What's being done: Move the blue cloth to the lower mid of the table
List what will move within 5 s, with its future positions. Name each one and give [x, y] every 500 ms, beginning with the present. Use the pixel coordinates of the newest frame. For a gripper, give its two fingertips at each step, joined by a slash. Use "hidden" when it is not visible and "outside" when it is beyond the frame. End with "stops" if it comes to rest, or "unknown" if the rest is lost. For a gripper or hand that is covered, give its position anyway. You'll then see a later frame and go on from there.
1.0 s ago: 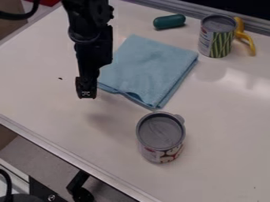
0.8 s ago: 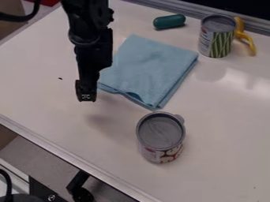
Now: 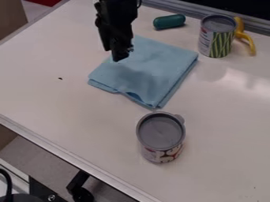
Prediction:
blue folded cloth: [144, 70] [144, 70] [144, 70] [136, 74] [124, 83] [114, 96] [105, 107] [98, 118] [96, 115] stops
black robot gripper: [117, 61]/[115, 59] [135, 65]/[132, 64] [144, 72]/[142, 71] [135, 77]/[133, 76] [123, 85]/[120, 84] [113, 97]/[110, 96] [103, 108]/[100, 107] [95, 119]/[92, 117] [93, 105]/[90, 104] [91, 87]/[89, 86] [103, 70]/[96, 67]

